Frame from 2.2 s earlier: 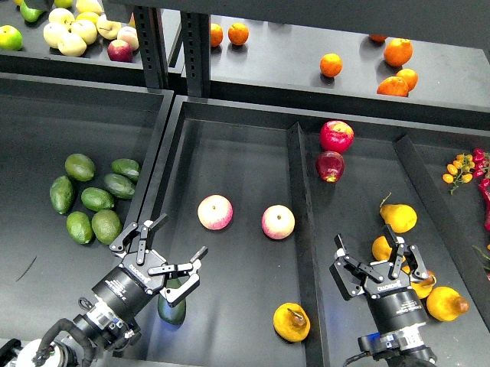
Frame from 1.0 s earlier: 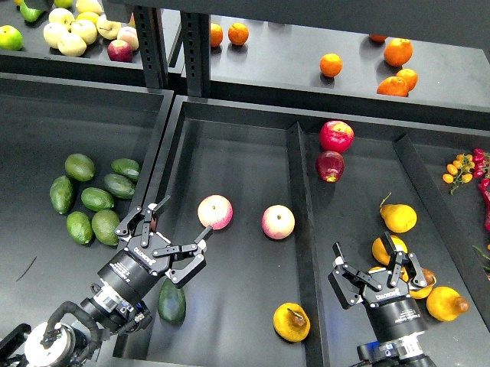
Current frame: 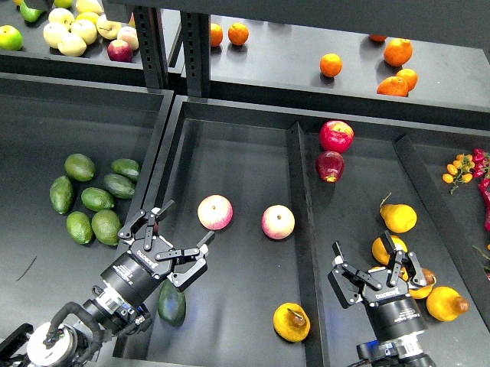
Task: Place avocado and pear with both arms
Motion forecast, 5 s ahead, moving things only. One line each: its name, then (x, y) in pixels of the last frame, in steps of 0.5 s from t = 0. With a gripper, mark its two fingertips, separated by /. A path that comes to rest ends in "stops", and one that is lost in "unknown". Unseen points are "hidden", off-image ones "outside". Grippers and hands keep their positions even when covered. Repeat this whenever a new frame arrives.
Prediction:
robot's left gripper: (202, 203)/(233, 240) (218, 200)/(217, 247) (223, 219)/(188, 243) (226, 261)/(184, 253) (217, 270)/(177, 257) (206, 278)/(166, 268) (198, 288)/(158, 280) (195, 286)/(156, 278) (192, 277)/(153, 270) (181, 288)/(142, 282) (174, 291)/(153, 288)
robot's right gripper: (377, 236)/(334, 244) (379, 223)/(337, 231) (401, 192)/(359, 197) (401, 189)/(358, 194) (398, 186)/(356, 191) (398, 172)/(355, 178) (398, 172)/(355, 178) (395, 172)/(353, 178) (397, 172)/(354, 178) stops

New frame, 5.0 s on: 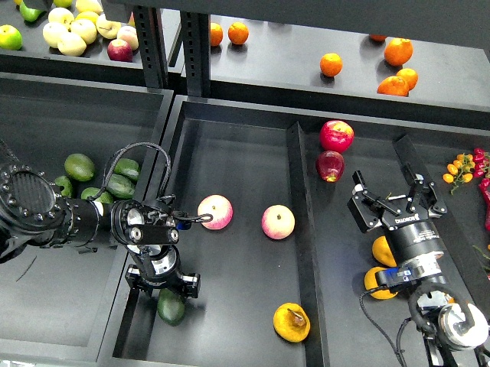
dark green avocado: (171, 300) (183, 298) (188, 263) (117, 188) (73, 222) (70, 231) (54, 261) (42, 281) (46, 269) (46, 265) (47, 265)
robot's left gripper: (174, 291)/(153, 288) (173, 288)/(171, 288) (201, 252)/(198, 253) (112, 167)/(109, 169) (64, 220)/(58, 224) (71, 220)/(53, 231) (79, 219)/(49, 236) (97, 198)/(64, 222) (170, 148)/(169, 189) (186, 175)/(211, 211) (166, 189)/(200, 221)
robot's right gripper: (399, 172)/(356, 178) (399, 172)/(356, 178) (399, 173)/(356, 179) (398, 178)/(355, 184) (397, 182)/(354, 187) (394, 185)/(352, 191) (394, 186)/(352, 191) (396, 185)/(353, 191) (390, 195)/(348, 201) (393, 200)/(350, 210) (389, 216)/(352, 245)

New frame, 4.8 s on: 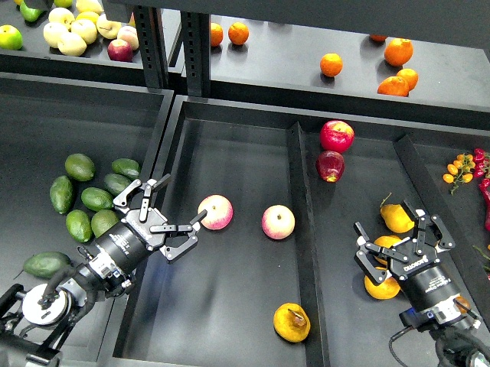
yellow pear: (292, 322) (292, 322) (292, 322) (292, 322) (292, 322) (292, 322) (290, 323) (293, 315) (331, 265) (395, 320) (386, 334)
robot's left gripper: (175, 185)/(206, 218) (158, 196)/(192, 227) (155, 201)/(189, 231) (154, 203)/(189, 233) (154, 205)/(188, 235) stops
robot's right gripper: (400, 206)/(358, 225) (383, 240)/(360, 280) (360, 290)/(350, 334) (328, 302)/(319, 346) (313, 302)/(304, 345) (301, 308)/(293, 344) (291, 317)/(288, 330) (290, 309)/(287, 316) (331, 255)/(327, 262) (393, 304)/(390, 311) (381, 330)/(376, 338)

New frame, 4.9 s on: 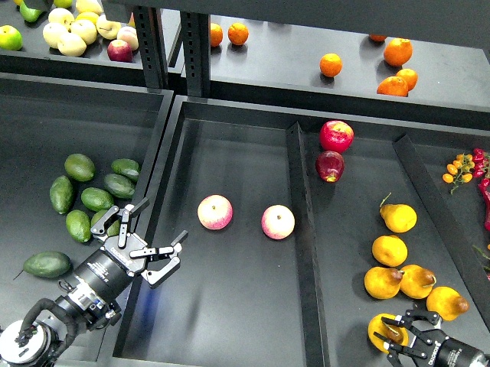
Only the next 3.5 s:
yellow pear: (387, 333) (380, 341) stops
robot's left gripper: (153, 208)/(188, 238) (153, 208)/(188, 238) (153, 208)/(188, 239) (154, 208)/(188, 239) (156, 208)/(190, 239) (165, 214)/(198, 246) (171, 218)/(203, 249) (151, 197)/(188, 220)
robot's right gripper: (383, 328)/(378, 336) (382, 328)/(373, 344) (391, 319)/(374, 353) (412, 252)/(390, 288) (376, 212)/(343, 234) (361, 204)/(326, 219) (356, 208)/(321, 221) (364, 210)/(325, 220)

